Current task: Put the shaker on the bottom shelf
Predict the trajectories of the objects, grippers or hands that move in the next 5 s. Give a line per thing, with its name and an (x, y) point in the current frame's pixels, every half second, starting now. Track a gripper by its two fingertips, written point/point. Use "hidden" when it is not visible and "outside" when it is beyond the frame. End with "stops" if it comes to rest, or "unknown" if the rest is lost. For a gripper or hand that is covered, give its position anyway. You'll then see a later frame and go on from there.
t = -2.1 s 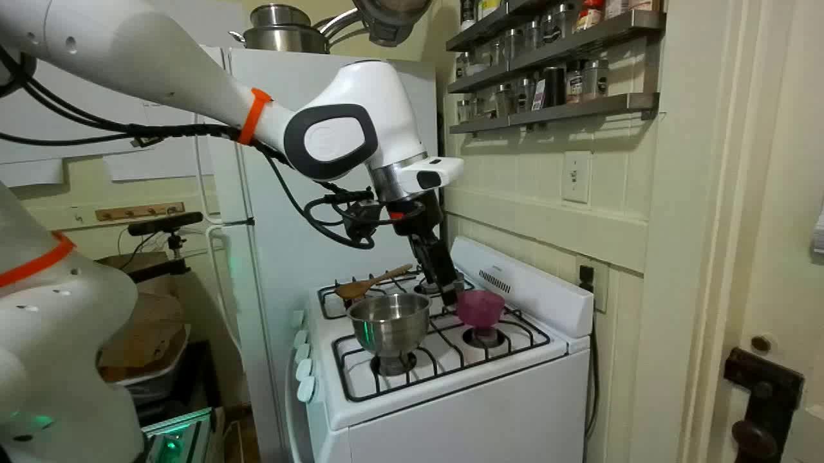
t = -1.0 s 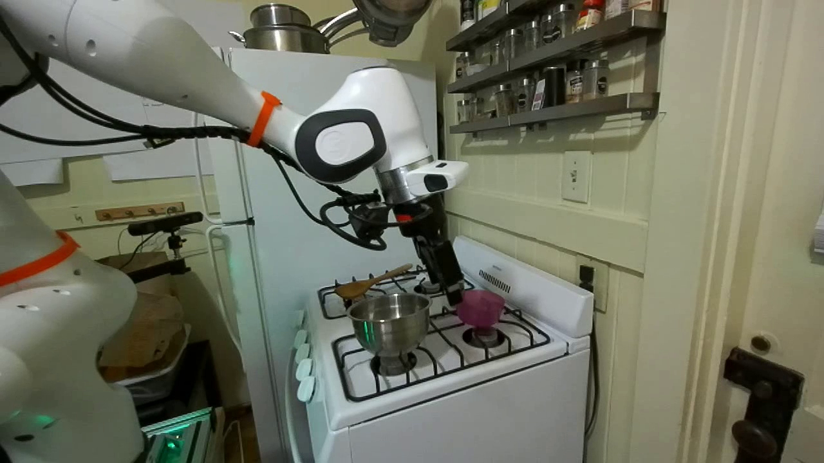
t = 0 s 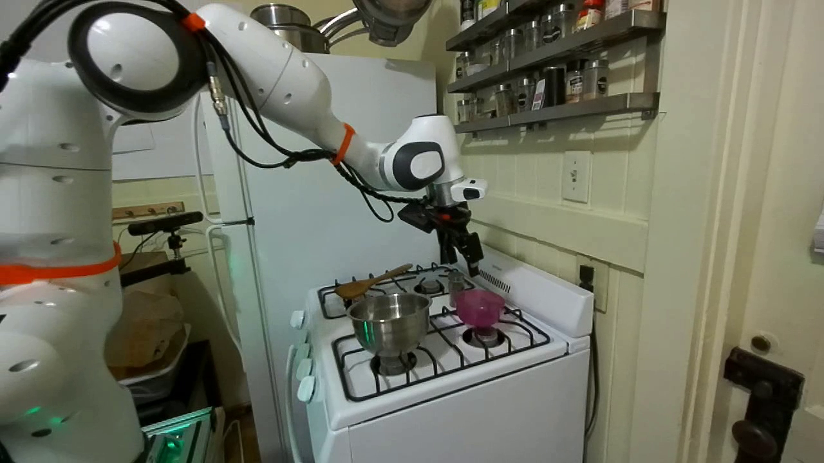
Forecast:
gripper: (475, 276)/(455, 265) (465, 277)/(445, 268) (467, 275)/(446, 266) (470, 269)/(448, 262) (473, 270)/(453, 262) (468, 277)/(451, 268) (464, 285)/(447, 275) (463, 291)/(448, 281) stops

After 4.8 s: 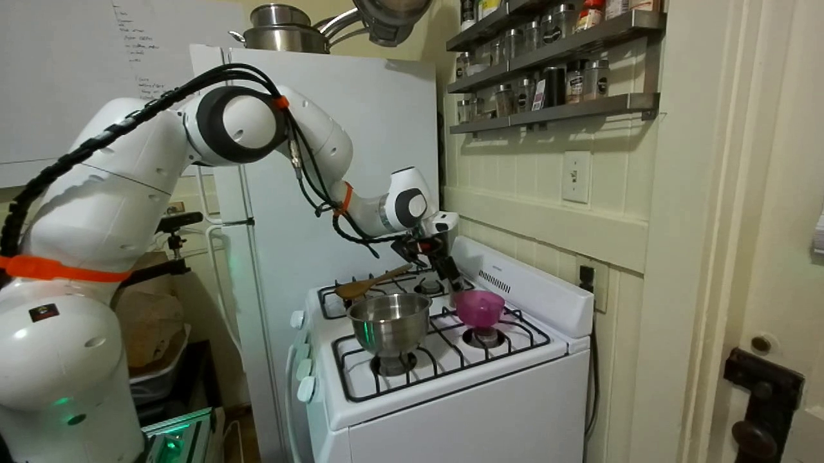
glass spice shaker: (457, 289) (457, 289) (457, 289) (457, 289) (458, 289) (463, 288) (465, 287) (460, 272) (439, 239) (425, 220) (411, 201)
gripper: (458, 289)/(445, 280) (459, 291)/(448, 282) (460, 295)/(450, 286) (460, 297)/(453, 292) (463, 296)/(454, 292) (464, 291)/(458, 289) (464, 289)/(458, 288) (461, 274)/(455, 273) (439, 238)/(435, 239) (409, 196)/(408, 199) (409, 199)/(409, 203)

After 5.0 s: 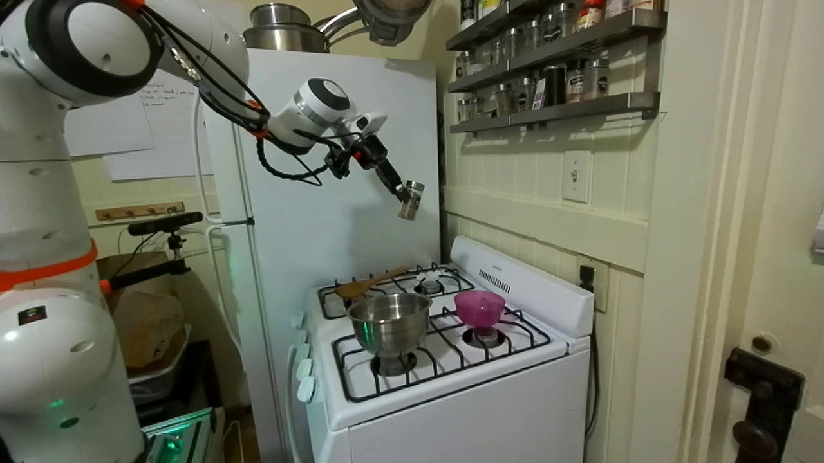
glass spice shaker: (411, 201) (439, 161) (468, 121) (492, 91) (514, 77) (562, 55) (580, 55) (589, 57) (598, 59) (607, 61) (617, 61)
gripper: (409, 199)/(409, 203) (420, 168)/(424, 176) (441, 118)/(449, 130) (484, 91)/(488, 104) (509, 70)/(513, 86) (566, 45)/(563, 61) (582, 54)/(575, 68) (592, 59)/(583, 72) (600, 57)/(589, 69) (612, 61)/(599, 72) (623, 58)/(609, 70)

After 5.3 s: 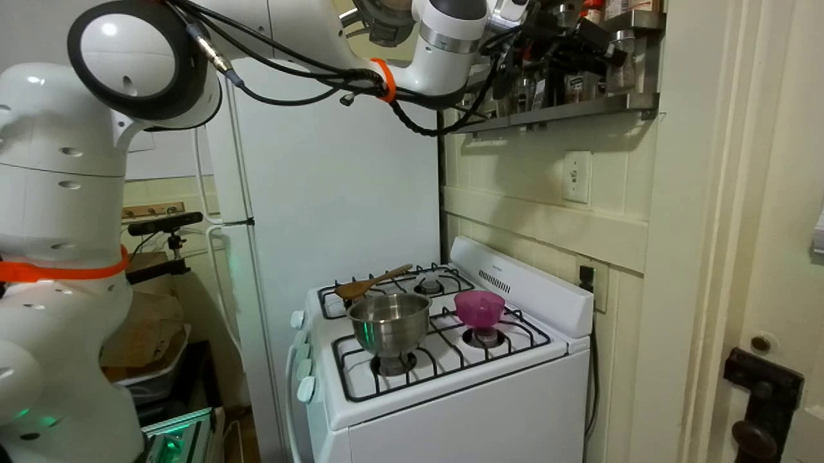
glass spice shaker: (622, 62) (627, 75) (623, 77) (621, 77) (621, 77) (621, 77) (621, 77) (621, 77) (621, 77) (618, 77) (613, 78)
gripper: (625, 58)/(611, 69) (630, 62)/(614, 73) (623, 67)/(607, 78) (598, 81)/(584, 91) (593, 65)/(578, 80) (589, 54)/(576, 67) (599, 69)/(599, 69) (611, 82)/(610, 82) (616, 82)/(615, 83) (616, 85)/(616, 85) (607, 96)/(606, 96)

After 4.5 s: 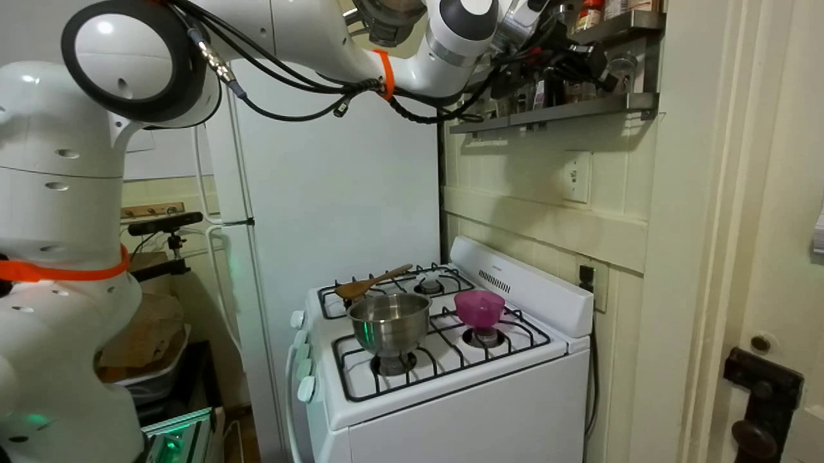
gripper: (615, 85)/(615, 85) (607, 96)/(606, 96) (600, 88)/(600, 88) (578, 82)/(578, 82) (577, 92)/(577, 92) (583, 83)/(578, 84) (599, 68)/(589, 72) (613, 71)/(593, 76) (613, 77)/(593, 81) (614, 84)/(591, 88) (614, 84)/(595, 87)

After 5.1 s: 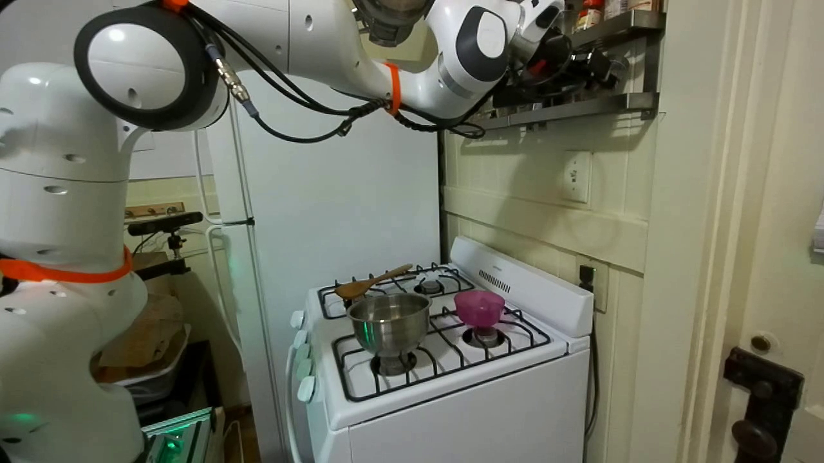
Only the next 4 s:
gripper: (614, 83)/(595, 87) (620, 69)/(602, 77) (612, 72)/(596, 80) (608, 78)/(596, 87) (604, 79)/(593, 88) (592, 70)/(574, 87) (552, 63)/(534, 81) (498, 94)/(478, 104) (466, 107)/(444, 115)

